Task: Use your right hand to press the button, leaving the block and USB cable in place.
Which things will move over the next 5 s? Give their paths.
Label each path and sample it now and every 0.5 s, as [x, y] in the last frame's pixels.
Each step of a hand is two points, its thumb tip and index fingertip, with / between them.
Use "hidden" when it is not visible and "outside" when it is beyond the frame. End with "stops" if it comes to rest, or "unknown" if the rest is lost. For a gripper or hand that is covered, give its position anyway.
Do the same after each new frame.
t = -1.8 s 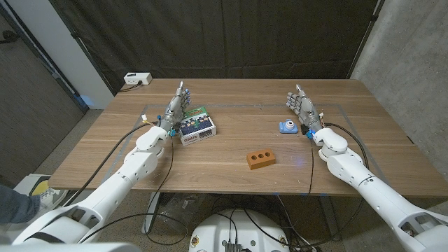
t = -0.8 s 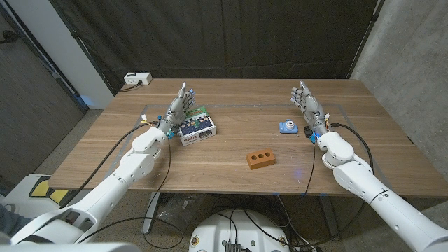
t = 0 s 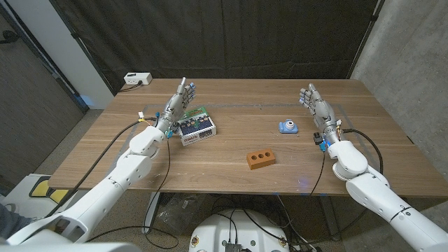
left robot hand: [185, 78]/[193, 83] [186, 80]/[194, 85] [189, 80]/[197, 85] [194, 79]/[200, 85] [201, 78]/[207, 84] [205, 77]/[211, 83] [209, 78]/[215, 83] [210, 79]/[216, 84] [210, 76]/[215, 81] [211, 74]/[216, 78] [211, 71]/[216, 76]
right robot hand: [310, 84]/[302, 90] [317, 87]/[307, 92] [327, 91]/[317, 95] [339, 96]/[327, 99] [351, 103]/[339, 105] [357, 112]/[346, 113] [356, 122]/[351, 121] [354, 133]/[355, 129] [350, 144]/[358, 136] [346, 151]/[359, 141] [339, 159]/[356, 144]

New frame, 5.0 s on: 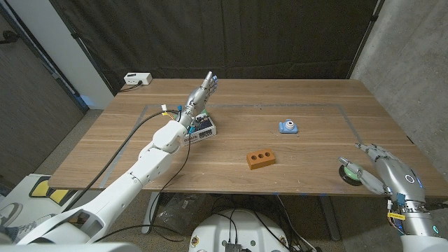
right robot hand: [339, 159]/[356, 144] [336, 161]/[353, 146] [334, 163]/[350, 150] [333, 166]/[349, 155] [334, 169]/[350, 160] [334, 170]/[350, 162] [334, 172]/[347, 165] [334, 171]/[346, 166] stops

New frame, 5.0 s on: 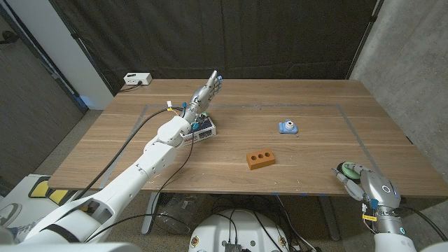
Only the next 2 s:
right robot hand: [332, 169]/[344, 165] [333, 169]/[344, 165] [333, 168]/[345, 163] [333, 165]/[346, 160] [331, 160]/[346, 154]

